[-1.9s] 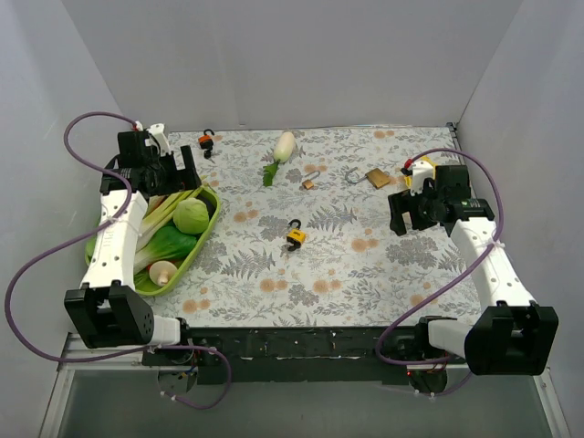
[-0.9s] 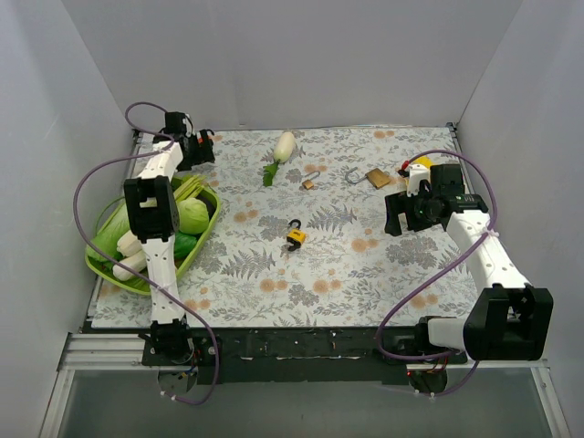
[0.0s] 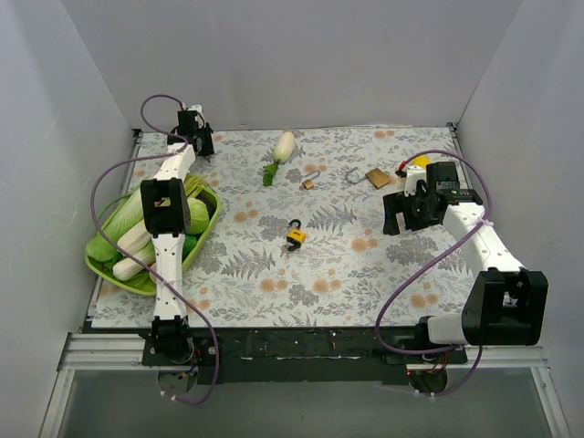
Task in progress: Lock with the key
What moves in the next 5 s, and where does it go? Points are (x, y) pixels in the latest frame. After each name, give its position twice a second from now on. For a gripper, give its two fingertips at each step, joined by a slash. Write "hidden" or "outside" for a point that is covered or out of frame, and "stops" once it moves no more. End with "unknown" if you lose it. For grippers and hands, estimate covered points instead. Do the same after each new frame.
orange padlock: hidden hidden (220, 172) (220, 172) (220, 172) (220, 172) (220, 172) hidden (232, 108) (234, 114) (237, 119)
black-headed keys: (208, 155) (227, 170) (233, 183) (234, 185) (234, 185) (234, 185) (233, 185) (231, 157) (239, 135) hidden hidden
robot's left gripper: (202, 151)/(209, 150) (217, 164)/(223, 164) (216, 186)/(244, 184) (207, 157)/(235, 152) (209, 171)/(233, 158) (207, 181)/(228, 169) (212, 177)/(222, 171) (218, 157)/(229, 149) (219, 102)/(227, 90) (239, 122)/(245, 109) (241, 125)/(246, 110)
robot's right gripper: (385, 231)/(411, 224) (385, 230)/(411, 224) (384, 229)/(410, 222) (383, 228)/(409, 222) (383, 230)/(409, 224) (383, 232)/(409, 226) (384, 233)/(410, 227) (382, 214)/(408, 207) (339, 155)/(364, 144) (248, 122)/(276, 114) (240, 122)/(267, 117)

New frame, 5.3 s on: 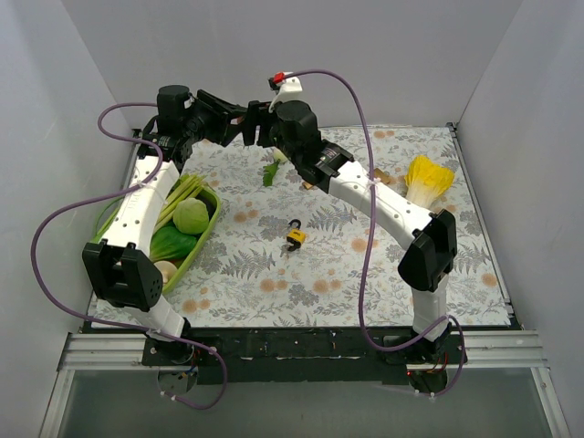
orange padlock: (238, 120) (241, 120) (244, 120) (286, 133) (304, 188) (308, 209) (309, 214) (311, 219) (311, 221) (312, 223) (315, 227)
black-headed keys: hidden hidden (252, 149) hidden (325, 212) (329, 228) (333, 222) (336, 221) (338, 230) (337, 238) (335, 241)
robot's left gripper: (243, 125)/(247, 110) (245, 125)/(249, 109) (245, 128)/(249, 111) (229, 147)/(242, 132) (266, 184)/(268, 209) (294, 203)/(295, 217) (296, 214)/(296, 217) (296, 223)/(296, 226) (297, 225)/(297, 227) (299, 226)/(299, 229) (303, 229)/(304, 231)
robot's right gripper: (242, 124)/(265, 121) (239, 122)/(260, 120) (242, 124)/(250, 123) (298, 132)/(304, 129) (310, 202)/(311, 194) (312, 218)/(312, 210) (313, 224)/(314, 205) (320, 236)/(321, 207) (314, 229)/(314, 221) (312, 233)/(313, 224) (316, 236)/(317, 227)

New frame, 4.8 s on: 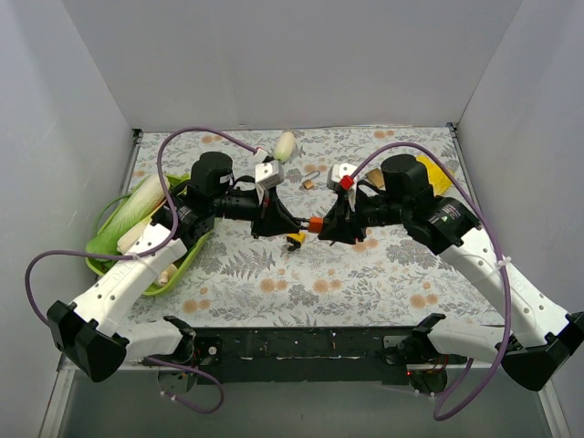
orange padlock: (314, 224) (316, 230) (312, 237) (310, 236) (308, 234) (309, 235) (309, 235) (303, 232) (294, 227) stops
black-headed keys: (334, 239) (338, 244) (340, 251) hidden (337, 243) (333, 242) (335, 247) (353, 240) (388, 233) (439, 243) (433, 256)
robot's left gripper: (302, 228)/(302, 230) (305, 233)/(305, 236) (307, 242)/(307, 245) (299, 237)/(299, 239) (298, 237)/(298, 239) (299, 238)/(299, 240) (299, 238)/(299, 240) (295, 234)/(295, 236) (285, 231)/(285, 233) stops
robot's right gripper: (314, 235)/(315, 226) (317, 240)/(318, 231) (313, 248)/(313, 239) (316, 246)/(317, 227) (324, 240)/(325, 232) (324, 236)/(324, 233) (326, 239)/(326, 238) (334, 236)/(334, 236) (391, 220)/(391, 220) (436, 235)/(436, 235) (429, 246)/(429, 246)

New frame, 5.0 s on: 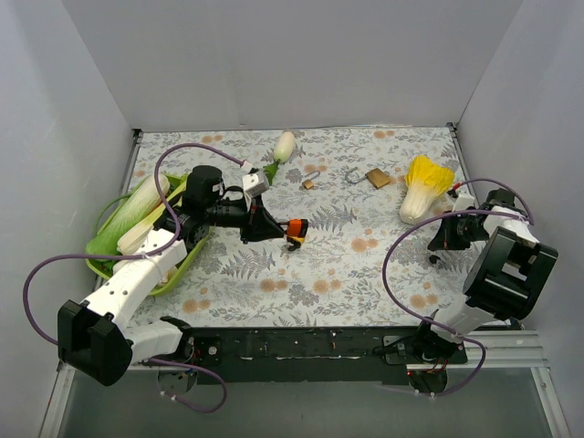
orange padlock: (293, 228) (293, 231) (297, 240) (305, 253) hidden hidden hidden hidden hidden (394, 258) (394, 258)
black-headed keys: (434, 256) (422, 252) (417, 255) hidden hidden hidden (417, 255) stops
robot's left gripper: (284, 232)/(285, 234) (284, 236)/(284, 237) (286, 243)/(286, 244) (297, 259)/(297, 259) (300, 254)/(301, 254) (301, 252)/(302, 252) (278, 227)/(291, 225) (261, 191)/(280, 193) (261, 190)/(280, 192) (263, 193)/(281, 194) (257, 197)/(277, 198)
robot's right gripper: (430, 246)/(430, 246) (418, 243)/(418, 243) (410, 224)/(427, 222) (323, 261)/(328, 231) (308, 268)/(310, 239) (307, 256)/(309, 240) (337, 241)/(345, 228) (380, 253)/(394, 251) (385, 259)/(399, 260) (384, 259)/(398, 259) (368, 230)/(395, 229)

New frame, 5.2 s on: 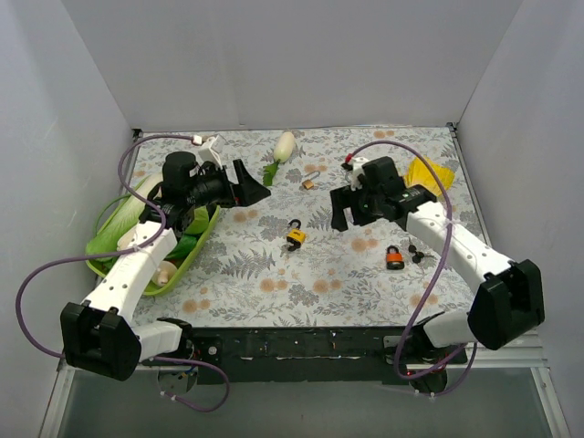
yellow padlock: (296, 235) (296, 235) (296, 235) (296, 235) hidden (295, 229) hidden hidden hidden hidden (285, 260)
robot's left gripper: (248, 192)/(269, 191) (233, 183)/(254, 175) (232, 180)/(253, 173) (228, 179)/(249, 171) (232, 187)/(250, 178) (240, 207)/(254, 197) (265, 226)/(271, 219) (271, 243)/(274, 239) (275, 256)/(277, 255) (279, 262)/(280, 262) (278, 255)/(279, 255)
robot's right gripper: (333, 224)/(358, 215) (292, 237)/(316, 225) (290, 243)/(306, 229) (291, 239)/(300, 231) (292, 240)/(300, 231) (294, 236)/(298, 224) (291, 261)/(287, 245) (294, 271)/(288, 255) (299, 278)/(292, 263) (301, 280)/(293, 265) (303, 283)/(293, 252)

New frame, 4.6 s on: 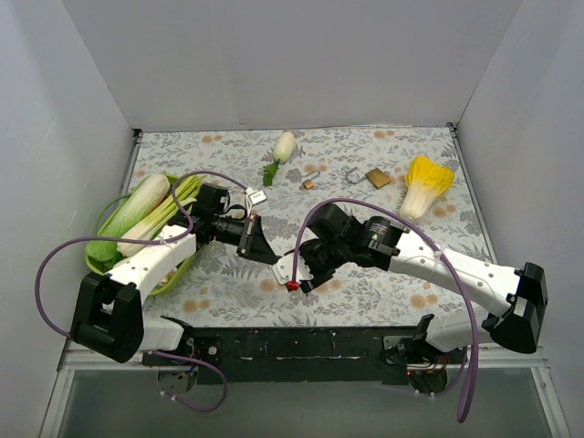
yellow padlock: hidden (285, 260) (290, 239) (292, 226) (291, 223) (294, 235) (299, 246) (300, 250) (301, 251) (303, 247) (303, 243)
robot's left gripper: (279, 263)/(280, 263) (275, 249)/(275, 249) (275, 230)/(275, 230) (276, 217)/(276, 217) (278, 214)/(278, 215) (275, 215)/(277, 224) (274, 225)/(274, 240) (286, 242)/(285, 253) (289, 250)/(289, 252) (290, 248)/(290, 249) (291, 243)/(291, 245)
robot's right gripper: (301, 281)/(293, 266) (306, 277)/(300, 242) (305, 249)/(311, 217) (295, 245)/(300, 214) (291, 238)/(292, 224) (295, 247)/(295, 237) (304, 258)/(302, 248) (305, 263)/(303, 252) (305, 264)/(303, 254) (309, 266)/(306, 240) (304, 256)/(303, 245)

